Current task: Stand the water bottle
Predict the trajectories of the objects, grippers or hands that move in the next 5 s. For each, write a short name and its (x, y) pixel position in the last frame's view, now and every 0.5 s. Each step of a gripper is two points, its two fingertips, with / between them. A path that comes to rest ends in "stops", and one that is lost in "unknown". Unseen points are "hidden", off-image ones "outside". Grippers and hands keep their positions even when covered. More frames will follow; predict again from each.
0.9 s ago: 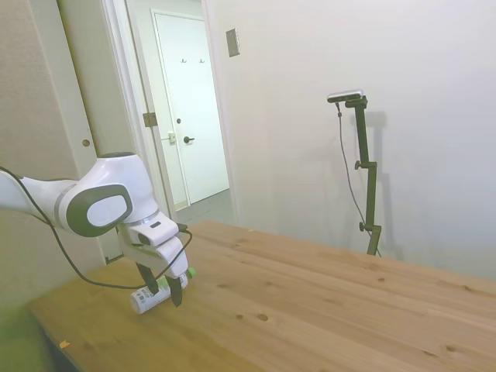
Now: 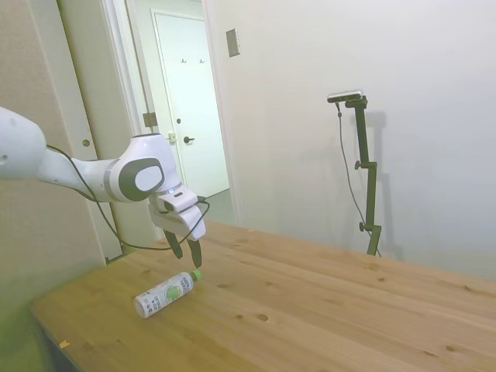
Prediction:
white bottle with green cap: (167, 294) (168, 294) (168, 295) (168, 295) (168, 295) (164, 295) (174, 277) (184, 264) (216, 256) (248, 247) (277, 241)
gripper: (199, 264)/(182, 256) (209, 271)/(194, 264) (204, 279)/(189, 272) (204, 283)/(189, 276) (200, 284)/(190, 279) (197, 286)/(192, 283) (205, 264)/(202, 261) (208, 241)/(206, 238) (242, 222)/(241, 219) (268, 216)/(269, 213) (284, 210)/(285, 207)

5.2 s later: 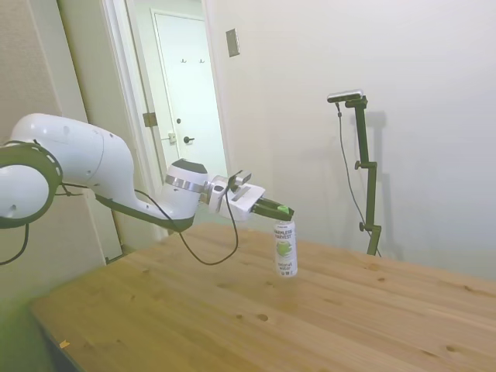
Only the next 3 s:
white bottle with green cap: (285, 244) (290, 250) (292, 255) stops
gripper: (289, 216)/(290, 213) (294, 223)/(295, 220) (296, 227)/(297, 224) (295, 225)/(298, 220) (293, 230)/(298, 219) (244, 224)/(247, 212) (210, 251)/(205, 238)

